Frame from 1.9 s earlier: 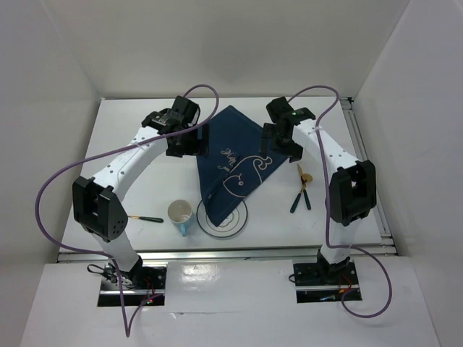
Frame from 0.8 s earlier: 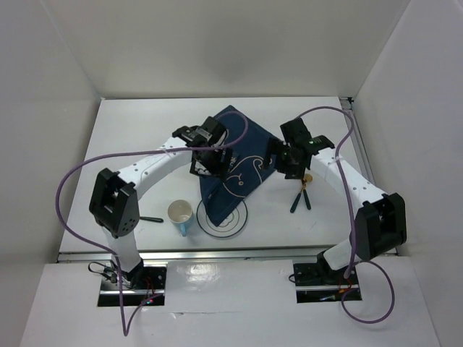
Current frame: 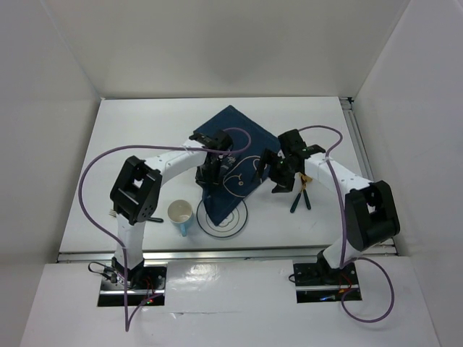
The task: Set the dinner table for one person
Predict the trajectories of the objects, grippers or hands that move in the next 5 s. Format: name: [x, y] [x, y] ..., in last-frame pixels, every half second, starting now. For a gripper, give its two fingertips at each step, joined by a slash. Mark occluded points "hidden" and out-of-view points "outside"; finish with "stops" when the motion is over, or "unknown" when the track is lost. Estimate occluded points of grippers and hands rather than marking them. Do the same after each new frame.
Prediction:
navy whale placemat: [236, 162] [241, 156] [239, 152] [236, 149] [232, 141] [220, 118] [215, 154] [217, 159] stops
robot's left gripper: [205, 188]/[210, 189] [214, 166]/[214, 166] [207, 148]/[207, 148] [206, 145]/[206, 145] [206, 137]/[206, 137] [177, 95]/[177, 95] [168, 140]/[182, 126] [159, 141]/[163, 139] [212, 148]/[226, 149] [208, 154]/[220, 155] [212, 156]/[214, 156]
robot's right gripper: [253, 181]/[272, 191] [253, 176]/[272, 186] [270, 146]/[287, 157] [272, 152]/[286, 160] [271, 151]/[271, 151] [281, 101]/[281, 101] [255, 177]/[271, 186] [261, 157]/[274, 163] [260, 156]/[277, 164] [271, 162]/[289, 172] [273, 163]/[291, 173]

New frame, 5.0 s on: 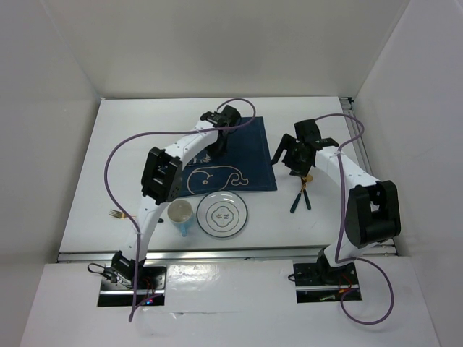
navy whale placemat: [218, 159] [216, 158] [214, 157] [214, 157] [217, 157] [231, 157] stops
white patterned plate: [222, 214] [222, 214] [222, 214] [222, 214] [222, 214] [222, 214] [222, 214] [222, 214] [222, 214] [228, 209] [236, 203]
robot's left gripper: [212, 156]/[214, 156] [187, 133]/[187, 133] [152, 109]/[173, 109] [178, 161]/[178, 161] [183, 169]/[183, 169] [200, 164]/[200, 164] [195, 171]/[195, 171] [174, 158]/[189, 155] [164, 170]/[180, 166] [166, 170]/[182, 165] [170, 156]/[185, 152]
robot's right gripper: [273, 163]/[291, 173] [273, 164]/[291, 174] [273, 169]/[292, 179] [254, 164]/[258, 165] [251, 167]/[251, 167] [267, 170]/[267, 170] [269, 171]/[269, 171] [258, 172]/[276, 179] [238, 219]/[254, 224] [238, 222]/[238, 222] [258, 213]/[258, 213]

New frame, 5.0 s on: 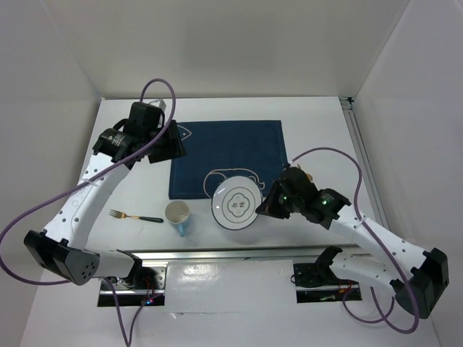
white patterned plate: [237, 202] [233, 156] [228, 149] [229, 156] stops
light blue mug: [178, 216] [178, 216] [178, 216] [178, 216] [178, 216] [178, 216] [182, 211] [227, 148] [263, 124] [267, 126] [267, 126]
robot's left gripper: [170, 156]/[185, 152] [167, 158]/[183, 154] [162, 152]/[178, 148] [162, 152]/[178, 148] [152, 147]/[170, 142] [126, 159]/[143, 150] [128, 164]/[143, 154] [129, 164]/[145, 154] [132, 172]/[148, 163] [133, 184]/[149, 174] [132, 216]/[147, 205]
robot's right gripper: [258, 210]/[258, 210] [248, 163]/[248, 163] [243, 156]/[243, 156] [237, 157]/[251, 171] [216, 166]/[238, 171] [183, 213]/[204, 205] [191, 203]/[191, 203] [229, 138]/[229, 138] [276, 124]/[277, 124] [277, 126]/[278, 126] [263, 116]/[283, 123]

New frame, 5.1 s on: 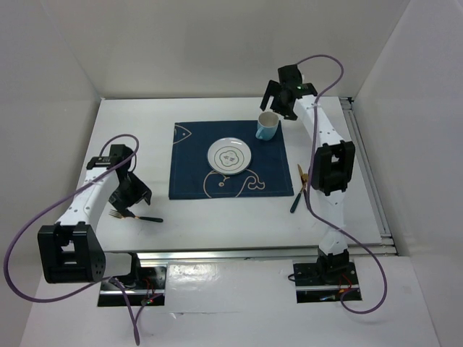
gold fork with dark handle: [137, 217] [137, 217] [137, 217] hidden hidden [184, 169] stops
gold spoon with dark handle: [301, 192] [301, 192] [301, 192] [301, 192] [301, 192] [301, 192] [300, 189] [283, 173] [267, 164] stops
robot's left gripper: [133, 216]/[148, 203] [141, 225]/[154, 210] [149, 228]/[158, 216] [160, 175]/[163, 174] [183, 181]/[187, 181] [182, 179]/[190, 180] [177, 167]/[194, 167] [174, 154]/[192, 153] [171, 155]/[190, 154] [173, 157]/[191, 155] [176, 154]/[194, 153]
robot's right gripper: [264, 110]/[284, 117] [274, 102]/[297, 110] [279, 120]/[302, 128] [295, 130]/[317, 139] [297, 176]/[317, 187] [293, 187]/[308, 196] [293, 201]/[295, 203] [279, 172]/[282, 173] [262, 177]/[265, 178] [274, 165]/[286, 168] [298, 187]/[317, 196]

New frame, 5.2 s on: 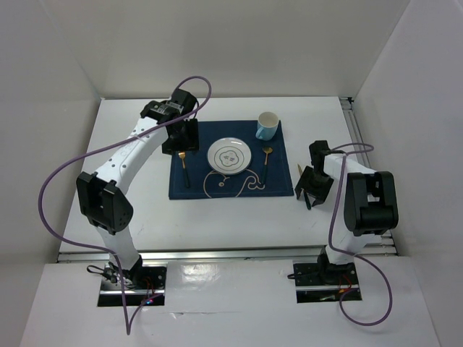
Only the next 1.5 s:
gold knife with dark handle: [305, 187] [296, 179] [286, 171] [277, 163]
robot's right gripper: [299, 198]/[313, 204] [303, 185]/[304, 186] [274, 175]/[277, 176] [269, 166]/[289, 170]

